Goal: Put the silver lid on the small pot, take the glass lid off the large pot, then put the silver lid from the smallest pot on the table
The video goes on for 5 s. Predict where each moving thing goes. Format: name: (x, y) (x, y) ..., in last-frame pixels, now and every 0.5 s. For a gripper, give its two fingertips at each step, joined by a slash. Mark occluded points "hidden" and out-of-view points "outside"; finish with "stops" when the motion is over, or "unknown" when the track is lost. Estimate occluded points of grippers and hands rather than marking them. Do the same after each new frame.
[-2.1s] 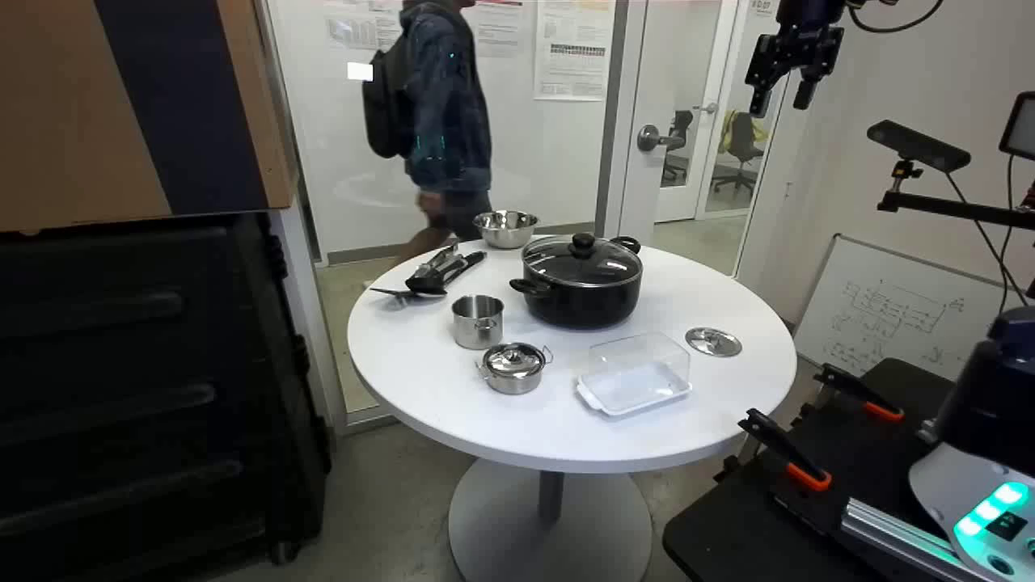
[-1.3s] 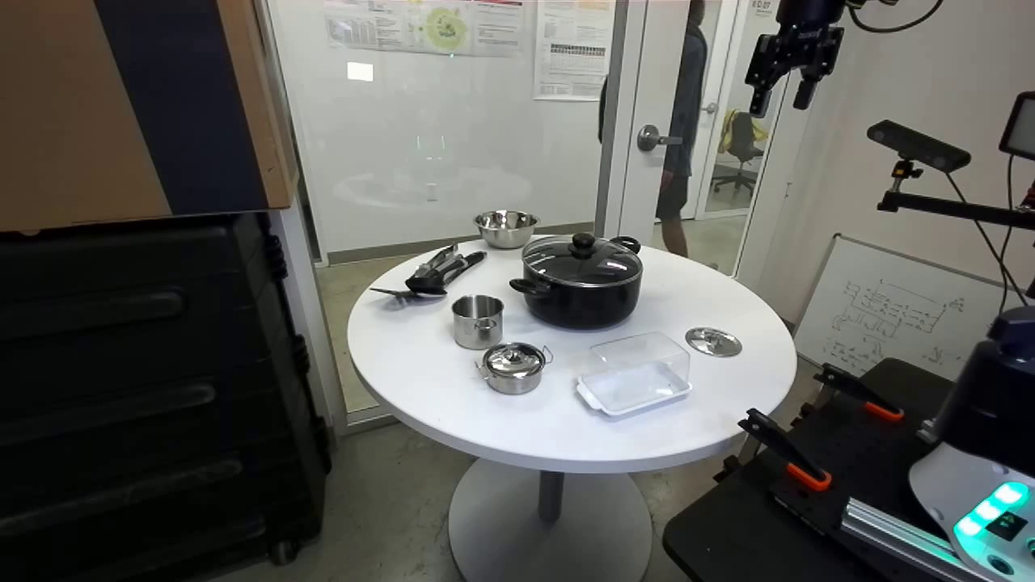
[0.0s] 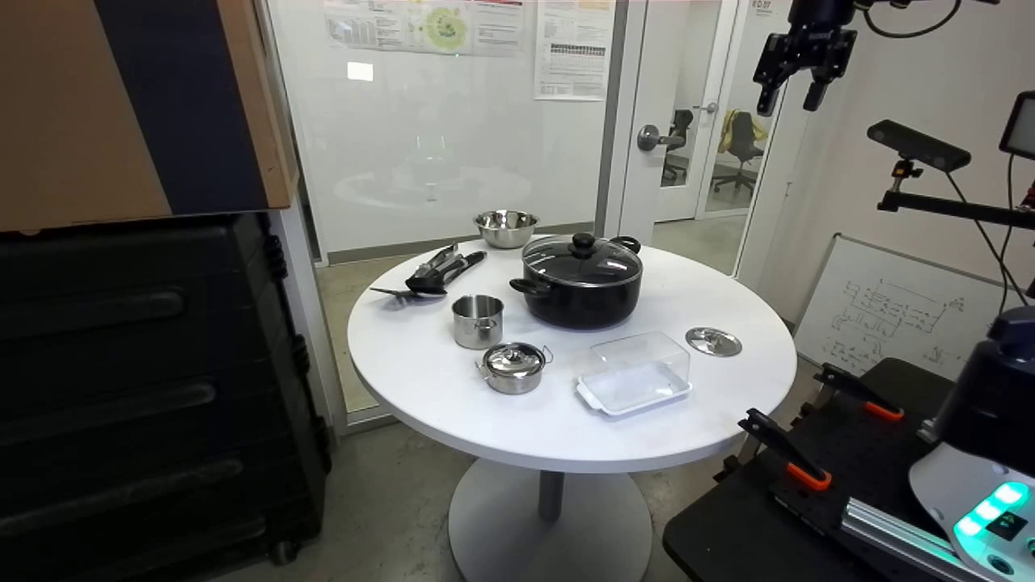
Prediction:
gripper: (808, 109)/(765, 116) (848, 151)/(803, 152) (841, 202)/(799, 206) (822, 224)/(784, 231) (822, 227)/(784, 233) (798, 270)/(763, 278) (769, 300)/(736, 310) (754, 319)/(722, 330) (734, 325)/(706, 336) (727, 333)/(701, 343) (722, 335)/(698, 344)

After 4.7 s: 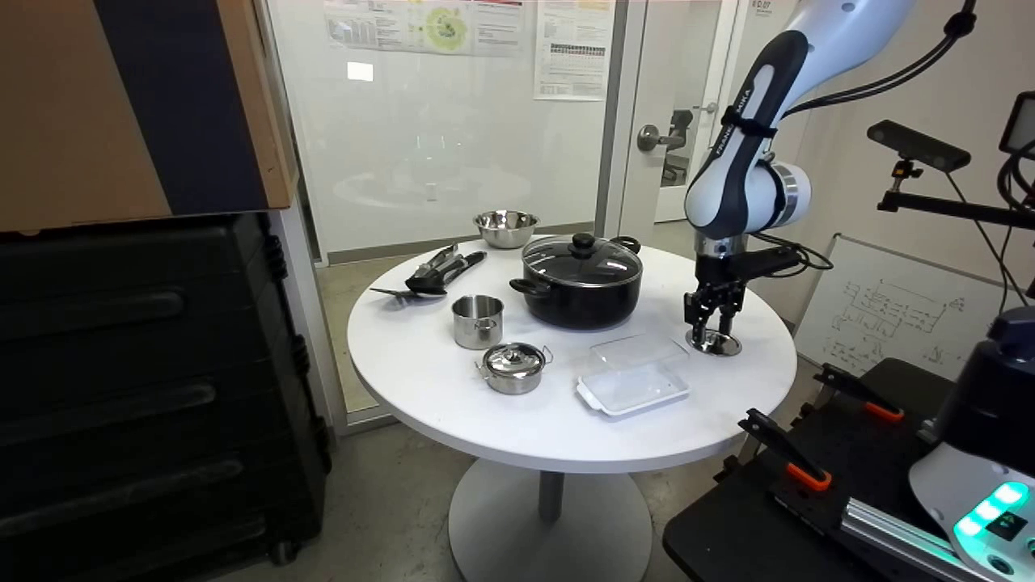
small silver lid: (713, 341) (713, 341) (713, 341) (713, 341) (713, 339) (712, 338) (704, 329) (677, 303) (650, 277) (608, 247) (571, 227)
gripper: (724, 334)/(700, 343) (720, 336)/(697, 344) (723, 335)/(703, 340) (727, 337)/(710, 341) (723, 338)/(708, 342) (711, 339)/(710, 339) (718, 326)/(718, 327) (731, 289)/(730, 289) (672, 272)/(671, 272) (605, 244)/(604, 244) (570, 225)/(570, 225)

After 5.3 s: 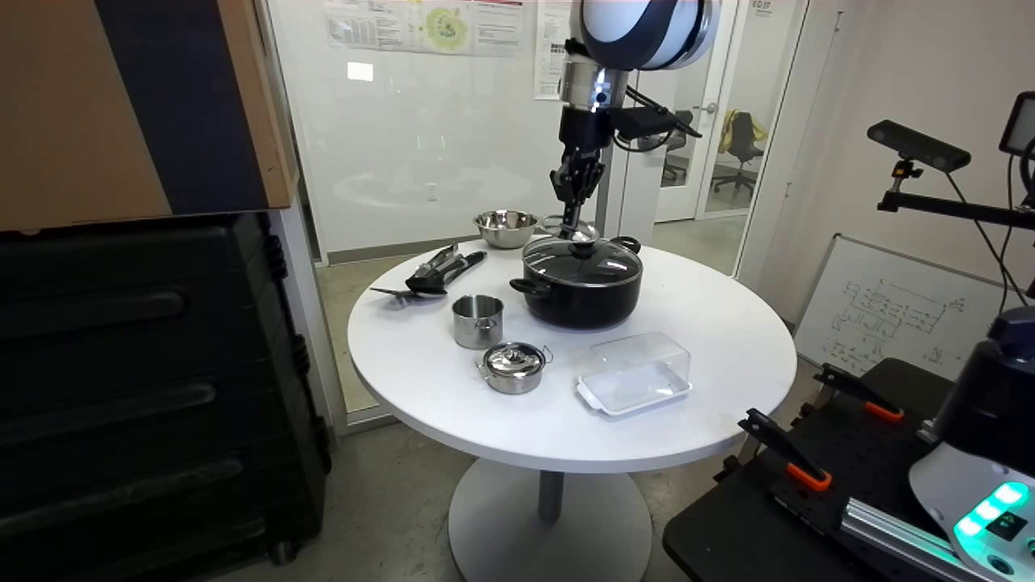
small silver lid: (569, 228) (552, 250) (523, 266) (496, 281) (477, 292) (471, 296) (474, 297) (476, 300) stops
gripper: (570, 226)/(569, 227) (559, 247)/(559, 247) (523, 260)/(523, 261) (500, 282)/(499, 282) (477, 290)/(477, 291) (474, 294)/(474, 294) (477, 294)/(477, 295) (480, 300)/(479, 300) stops

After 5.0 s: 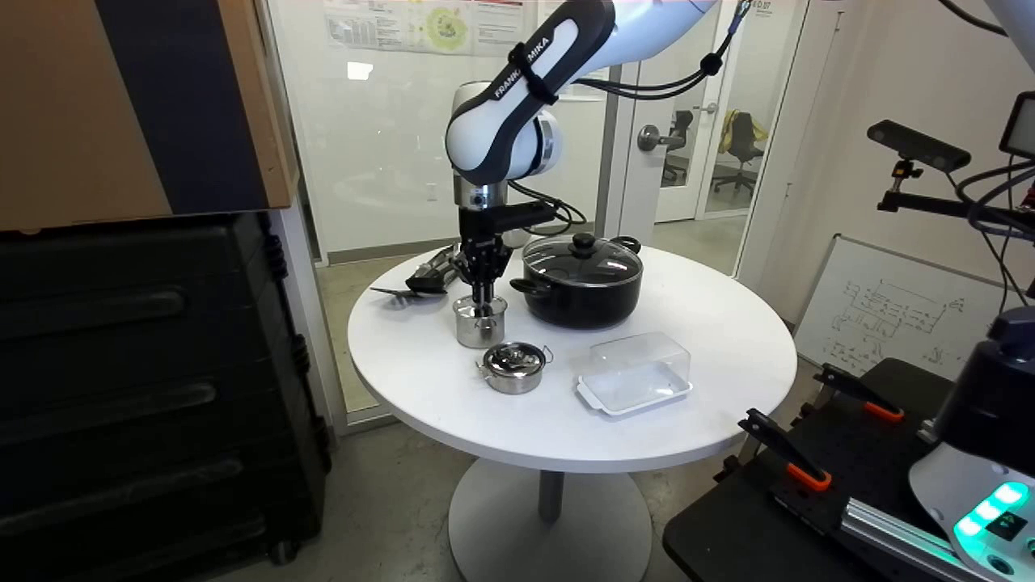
gripper: (488, 302)/(482, 304) (495, 294)/(469, 304) (478, 262)/(440, 272) (489, 225)/(450, 233) (569, 212)/(531, 216) (626, 215)/(588, 218) (616, 220)/(578, 222) (602, 227)/(565, 230) (604, 229)/(565, 232) (606, 235)/(570, 237) (604, 241)/(576, 243)

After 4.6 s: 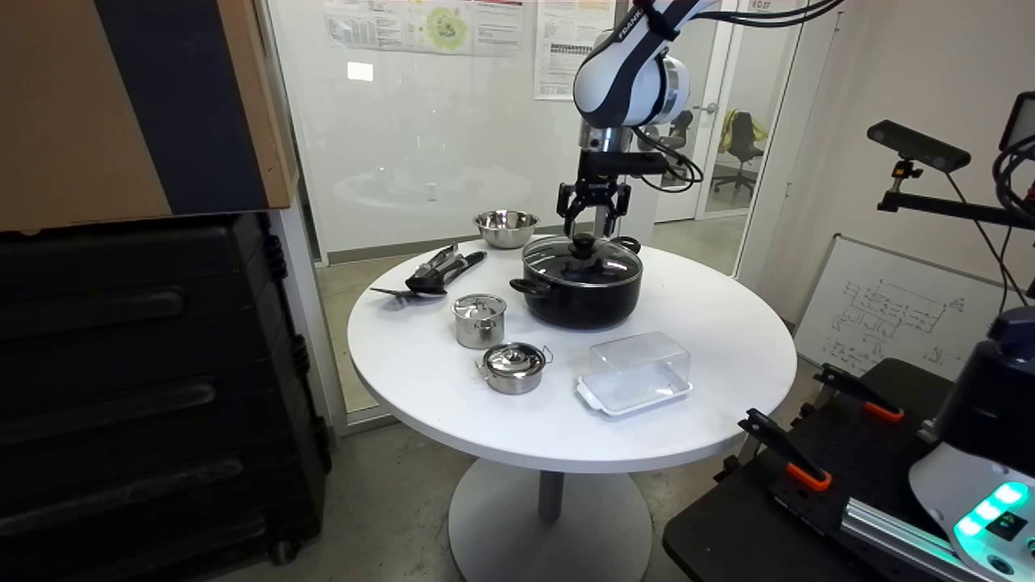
glass lid with black knob: (582, 260) (584, 260) (583, 260) (582, 260) (580, 257) (585, 239) (636, 255) (711, 289) (735, 292) (733, 300) (716, 315)
gripper: (606, 236)/(571, 238) (600, 242)/(577, 243) (601, 239)/(572, 241) (596, 241)/(576, 243) (594, 239)/(574, 240) (593, 212)/(572, 213) (643, 232)/(622, 233) (726, 266)/(701, 266) (762, 273)/(736, 272) (749, 276)/(723, 275) (727, 296)/(703, 297)

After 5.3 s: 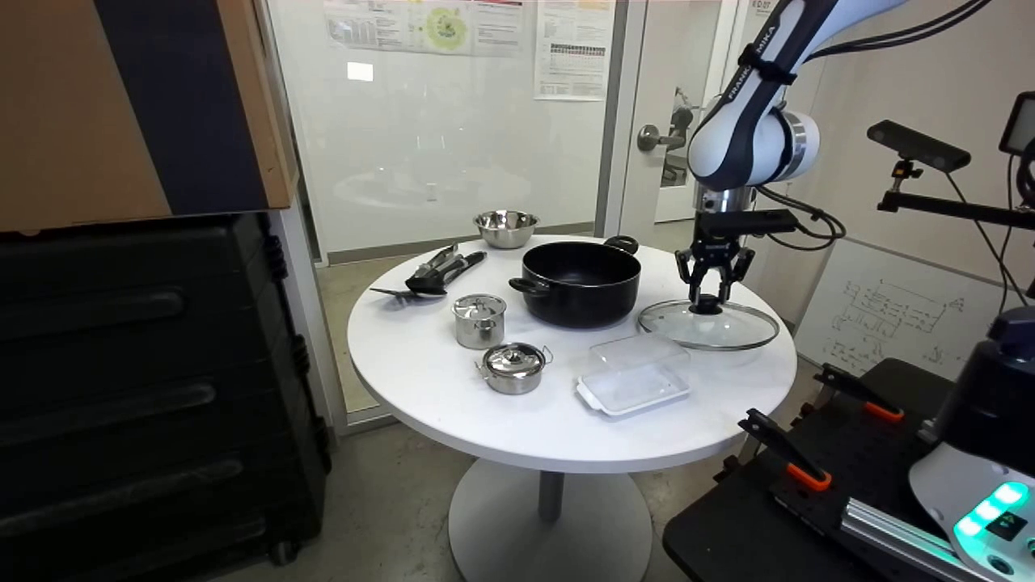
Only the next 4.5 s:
gripper: (720, 302)/(697, 303) (712, 306)/(688, 308) (712, 306)/(684, 309) (714, 301)/(677, 305) (677, 274)/(635, 281) (627, 267)/(590, 280) (586, 286)/(551, 303) (552, 307)/(520, 326) (533, 324)/(501, 345) (526, 335)/(495, 357)

